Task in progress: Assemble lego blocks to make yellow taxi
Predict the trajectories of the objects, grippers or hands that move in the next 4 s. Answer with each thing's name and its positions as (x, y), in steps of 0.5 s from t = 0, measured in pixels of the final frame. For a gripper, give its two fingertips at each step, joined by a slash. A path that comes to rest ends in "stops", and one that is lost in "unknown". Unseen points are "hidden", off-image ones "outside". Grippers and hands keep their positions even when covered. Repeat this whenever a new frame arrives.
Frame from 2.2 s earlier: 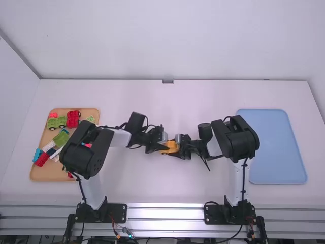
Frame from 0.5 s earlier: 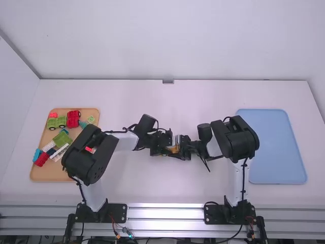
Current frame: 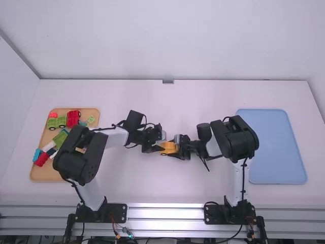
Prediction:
yellow lego taxi: (170, 148) (169, 147) (190, 118) (249, 127) (263, 138) hidden hidden hidden (263, 151)
robot's left gripper: (164, 139)/(164, 149) (141, 122)/(145, 140) (115, 116)/(131, 118) (117, 112)/(134, 113) (122, 111)/(142, 116) (123, 107)/(144, 117) (116, 110)/(139, 123) (95, 126)/(113, 128) (101, 139)/(109, 140)
robot's right gripper: (168, 154)/(169, 143) (168, 152)/(169, 141) (189, 122)/(197, 114) (245, 137)/(257, 138) (253, 144)/(274, 150) (248, 130)/(270, 137) (216, 122)/(240, 119) (230, 122)/(250, 122) (231, 136)/(240, 136)

